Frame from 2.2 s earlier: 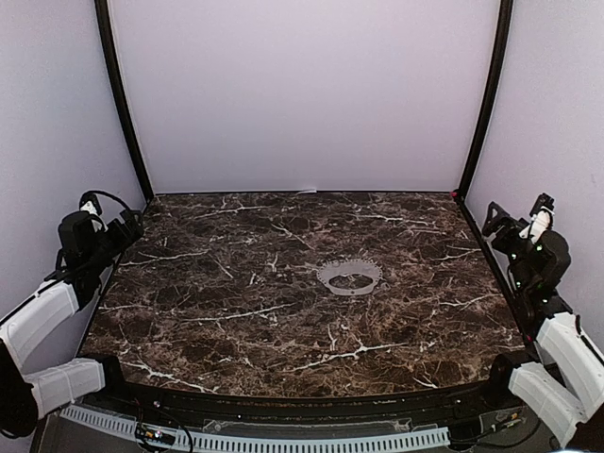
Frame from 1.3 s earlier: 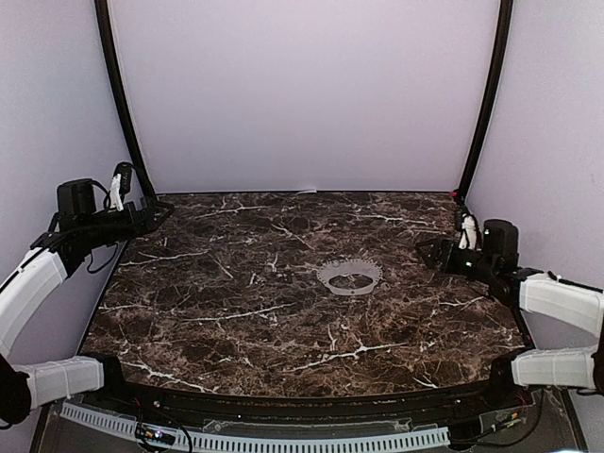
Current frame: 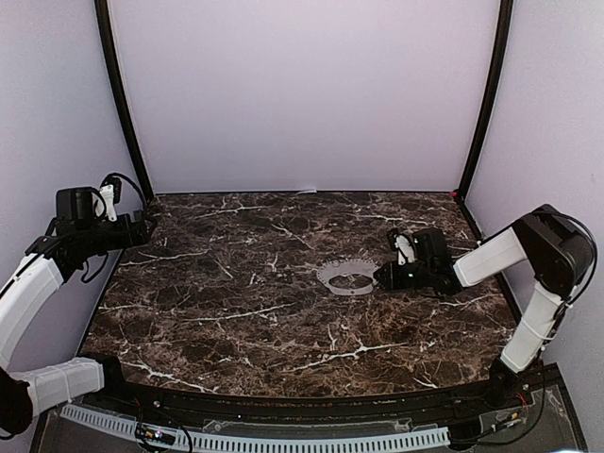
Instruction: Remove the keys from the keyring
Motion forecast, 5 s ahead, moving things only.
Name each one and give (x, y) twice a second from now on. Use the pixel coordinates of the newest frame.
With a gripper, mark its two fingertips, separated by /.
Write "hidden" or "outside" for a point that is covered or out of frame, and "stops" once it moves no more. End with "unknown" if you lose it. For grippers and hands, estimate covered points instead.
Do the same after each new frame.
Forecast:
flat metal ring plate with small keyrings: (349, 277) (333, 278) (318, 280) (337, 287) (328, 290) (330, 292) (333, 297) (322, 292) (311, 290) (307, 294) (308, 294)
robot's left gripper: (128, 228)/(157, 222) (141, 228)/(163, 223) (252, 238)/(260, 246) (316, 256)/(316, 264) (329, 260)/(328, 268) (332, 260)/(332, 261) (328, 265)/(328, 266) (311, 248)/(311, 248) stops
robot's right gripper: (375, 275)/(379, 274) (371, 257)/(371, 257) (339, 242)/(339, 242) (335, 255)/(335, 255) (334, 253)/(334, 253) (334, 255)/(334, 255) (338, 253)/(337, 240) (339, 272)/(334, 253) (330, 269)/(325, 253) (319, 261)/(318, 259) (320, 264)/(320, 264)

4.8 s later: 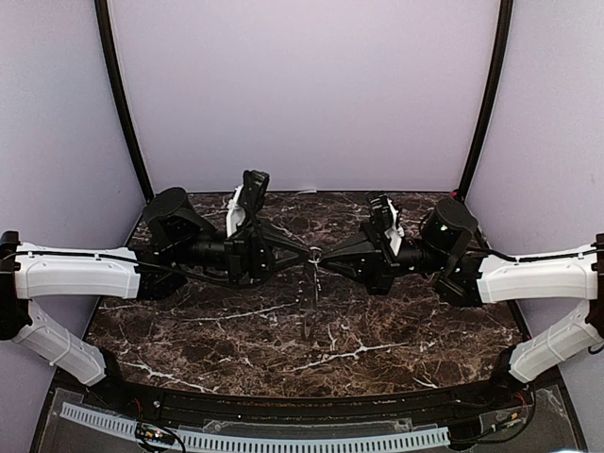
flat metal ring plate with small keyrings: (308, 294) (309, 294) (309, 304) (309, 284) (303, 280) (303, 280) (303, 284) (299, 289) (298, 297) (292, 302) (293, 304)
robot's left gripper: (308, 252)/(308, 252) (304, 253)/(303, 253) (302, 260)/(302, 261) (300, 244)/(300, 245) (297, 238)/(297, 239) (298, 239)/(297, 240) (298, 241)/(298, 242) (295, 245)/(294, 246) (290, 255)/(289, 256) stops
robot's right gripper: (318, 261)/(318, 261) (323, 278)/(323, 278) (329, 282)/(320, 260) (318, 283)/(324, 262) (302, 273)/(314, 254) (297, 267)/(307, 252) (293, 274)/(302, 258) (304, 268)/(304, 267) (305, 276)/(305, 276) (314, 275)/(314, 275) (319, 275)/(319, 274)

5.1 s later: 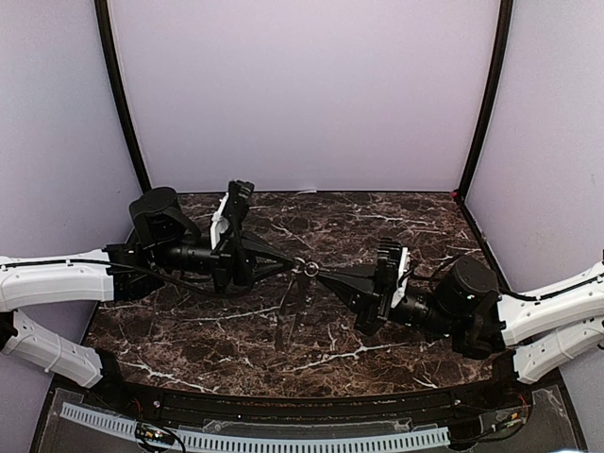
flat metal ring plate with small keyrings: (293, 304) (294, 302) (293, 301) (294, 298) (294, 290) (290, 277) (286, 268) (284, 274) (292, 279) (279, 282) (268, 281)
robot's left gripper: (292, 259)/(291, 260) (291, 262)/(291, 263) (290, 260)/(290, 261) (291, 258)/(291, 259) (286, 257)/(286, 258) (278, 247)/(278, 247) (276, 242)/(277, 242) (288, 259)/(289, 260) (286, 249)/(287, 250) (264, 243)/(264, 243) (259, 246)/(258, 247)
robot's right gripper: (319, 274)/(319, 274) (319, 273)/(319, 273) (314, 266)/(314, 266) (302, 252)/(302, 252) (283, 249)/(283, 249) (274, 239)/(274, 239) (268, 233)/(268, 233) (253, 241)/(263, 237) (241, 221)/(270, 208) (288, 200)/(313, 182) (302, 236)/(315, 215)

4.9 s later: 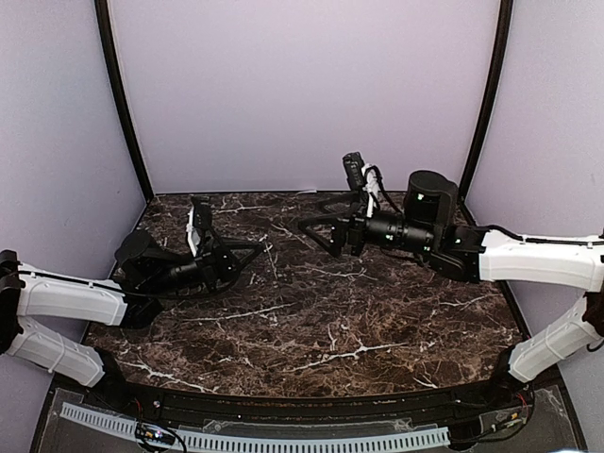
flat metal ring plate with small keyrings: (272, 278) (259, 288) (260, 297) (268, 296) (269, 300) (260, 304) (264, 303) (257, 308) (267, 302) stops
robot's left gripper: (261, 246)/(261, 246) (251, 251)/(250, 251) (246, 257)/(246, 258) (250, 262)/(250, 263) (255, 267)/(254, 267) (250, 266)/(250, 267) (251, 267)/(250, 268) (254, 261)/(249, 273) (244, 243)/(233, 276) (253, 264)/(248, 281) (259, 266)/(255, 281)
robot's right gripper: (299, 225)/(316, 206) (294, 265)/(295, 239) (255, 267)/(254, 248) (247, 255)/(247, 255) (255, 266)/(255, 250) (261, 263)/(261, 255) (257, 271)/(257, 267) (255, 268)/(255, 268) (259, 265)/(259, 265) stops

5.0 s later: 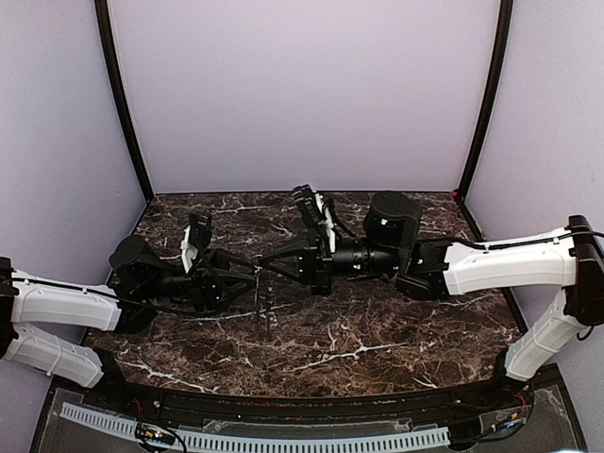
flat metal ring plate with small keyrings: (264, 301) (267, 300) (270, 296) (267, 302) (263, 308) (261, 320) (261, 325) (260, 327) (264, 333) (267, 332) (265, 326)
robot's left gripper: (260, 267)/(255, 281) (265, 274)/(259, 289) (257, 270)/(257, 272) (255, 270)/(254, 272) (255, 272)/(255, 273) (258, 284)/(258, 286) (259, 294)/(258, 296) (262, 294)/(261, 296) stops
robot's right gripper: (260, 262)/(260, 262) (260, 262)/(260, 262) (267, 258)/(267, 258) (273, 250)/(273, 250) (276, 280)/(275, 261) (275, 289)/(271, 260) (268, 310)/(260, 291) (269, 311)/(264, 302) (267, 307)/(266, 307) (267, 304)/(267, 304) (270, 310)/(268, 305)

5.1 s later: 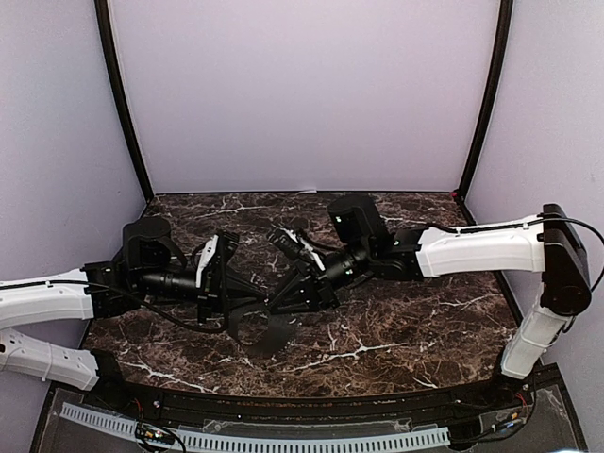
flat metal ring plate with small keyrings: (264, 326) (271, 317) (268, 321) (271, 324) (275, 306) (277, 299) (279, 296) (282, 291) (282, 286) (281, 286) (280, 278)
robot's left gripper: (264, 293)/(264, 295) (267, 295)/(267, 297) (269, 288)/(269, 290) (268, 282)/(268, 285) (268, 268)/(268, 270) (270, 258)/(271, 260) (273, 257)/(273, 260) (276, 260)/(277, 263) (277, 258)/(278, 260) (278, 258)/(279, 260) (276, 264)/(282, 281)
robot's right gripper: (271, 311)/(268, 305) (274, 310)/(270, 303) (274, 303)/(274, 302) (277, 298)/(277, 298) (283, 276)/(283, 275) (285, 266)/(285, 266) (284, 264)/(284, 263) (287, 261)/(287, 260) (289, 256)/(290, 256) (290, 254)/(290, 254) (294, 246)/(295, 246)

